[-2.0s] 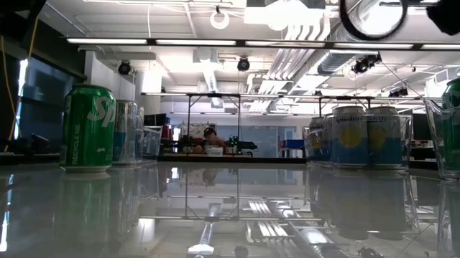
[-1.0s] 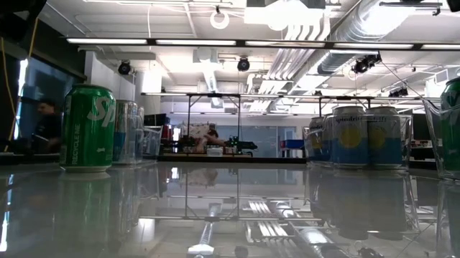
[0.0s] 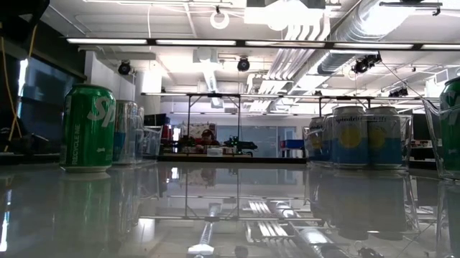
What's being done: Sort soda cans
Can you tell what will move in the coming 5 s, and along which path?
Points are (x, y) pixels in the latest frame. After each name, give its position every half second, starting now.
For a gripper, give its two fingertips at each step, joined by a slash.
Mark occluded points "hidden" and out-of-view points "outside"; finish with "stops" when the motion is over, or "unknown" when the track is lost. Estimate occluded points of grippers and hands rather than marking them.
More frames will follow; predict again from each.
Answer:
robot's left gripper: outside outside (48, 6)/outside outside outside outside outside outside outside (135, 28)/outside (191, 80)/(189, 67)

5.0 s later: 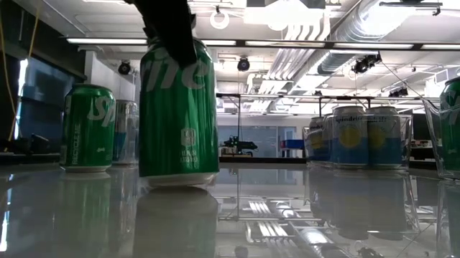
green Sprite can: (178, 113) (180, 111) (180, 110) (192, 111) (217, 111) (221, 110) (229, 109) (238, 108) (242, 105) hidden hidden
robot's left gripper: (191, 80)/(189, 67) (200, 44)/(194, 10) outside (153, 62)/(129, 25) (147, 66)/(76, 9) (126, 47)/outside (178, 101)/(150, 84) (190, 89)/(155, 48) (186, 84)/(146, 41) (173, 84)/(122, 37) (178, 88)/(138, 40)
robot's right gripper: outside outside outside/(193, 6) (135, 9)/(187, 47) (147, 26)/(195, 59) outside/(203, 23) outside/(256, 13) (203, 20)/(239, 62) (206, 54)/(235, 80) outside outside

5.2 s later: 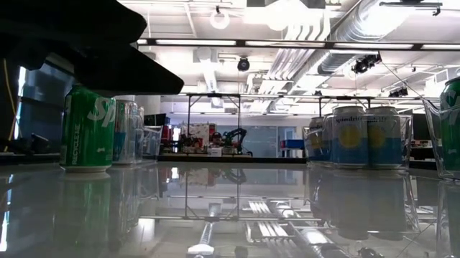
green Sprite can: (88, 129) (88, 129) (88, 129) (88, 129) (88, 129) (88, 129) (88, 129) (84, 129) (82, 129) (80, 129) (76, 129)
robot's left gripper: (180, 88)/(143, 41) (183, 90)/(148, 43) (182, 90)/(148, 41) (182, 91)/(149, 41) (156, 21)/outside (67, 74)/(60, 53) (53, 117)/(54, 116) (42, 111)/(55, 118) (38, 100)/(44, 98) (41, 106)/(54, 114) (34, 83)/(37, 91)

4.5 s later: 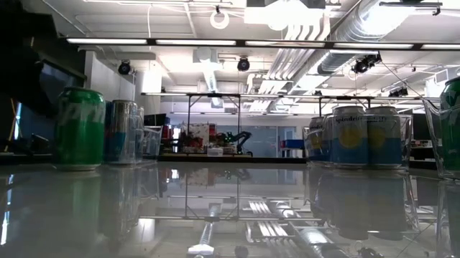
green Sprite can: (80, 129) (76, 129) (74, 129) (75, 129) (75, 122) (86, 91) (129, 99) (140, 89) (142, 105) stops
robot's left gripper: (41, 106)/(54, 114) (34, 83)/(37, 91) (62, 78)/(74, 77) (77, 97)/(84, 101) (77, 117)/(78, 119) (94, 71)/(79, 45) (162, 72)/(126, 50) (169, 82)/(132, 64) (170, 77)/(129, 56) (127, 37)/(82, 13) (36, 40)/outside
robot's right gripper: outside outside outside outside outside outside outside outside outside outside/(242, 9) outside

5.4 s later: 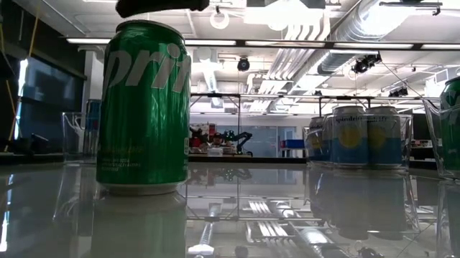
green Sprite can: (144, 108) (144, 108) (157, 88) (185, 47) hidden hidden hidden hidden hidden hidden hidden
robot's left gripper: (6, 74)/outside (20, 67)/outside (26, 64)/outside (27, 64)/outside (39, 58)/(11, 29) (45, 57)/(17, 31) (45, 57)/(17, 31) (54, 61)/(35, 38) stops
robot's right gripper: outside/(126, 9) (106, 10)/(137, 52) (107, 47)/(139, 75) outside outside outside outside outside outside outside outside

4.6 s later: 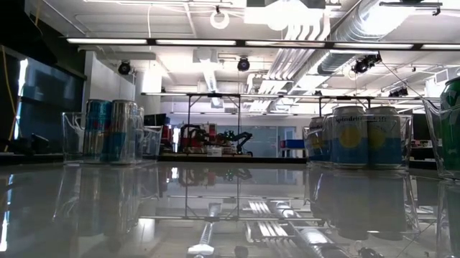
robot's left gripper: (53, 61)/(34, 38) (55, 59)/(36, 37) (56, 59)/(36, 36) (56, 58)/(35, 33) (56, 57)/(34, 30) (56, 57)/(34, 30) (57, 56)/(34, 29) (65, 44)/(35, 8) stops

